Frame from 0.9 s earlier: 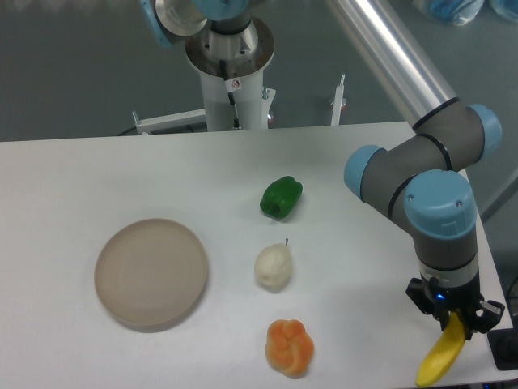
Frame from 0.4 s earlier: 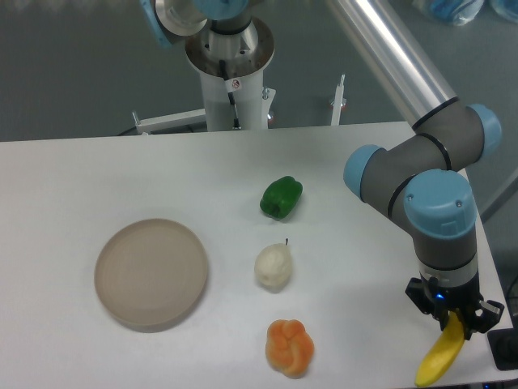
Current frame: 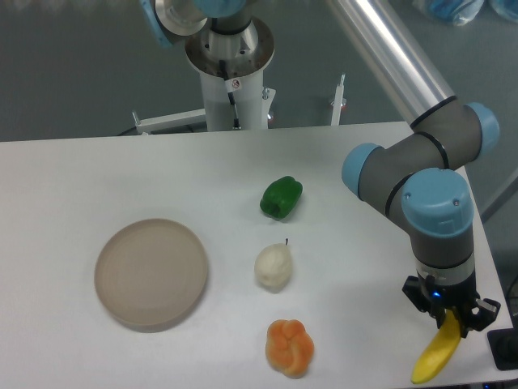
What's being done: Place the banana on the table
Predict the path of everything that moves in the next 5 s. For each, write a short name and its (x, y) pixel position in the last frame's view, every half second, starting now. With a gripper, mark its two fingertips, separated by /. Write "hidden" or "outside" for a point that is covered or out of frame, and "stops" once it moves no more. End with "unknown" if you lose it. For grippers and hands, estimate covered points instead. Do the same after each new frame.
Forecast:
yellow banana: (444, 333) (415, 299) (401, 249) (391, 219) (375, 222) (368, 231) (365, 238) stops
gripper: (466, 332)/(446, 325) (435, 298)/(417, 290) (413, 247)/(398, 239) (405, 218)/(393, 209) (385, 223)/(372, 215) (374, 235)/(361, 227) (374, 240)/(362, 231) (373, 242)/(361, 233) (373, 243)/(361, 234) (378, 247)/(358, 232) (406, 260)/(368, 236)

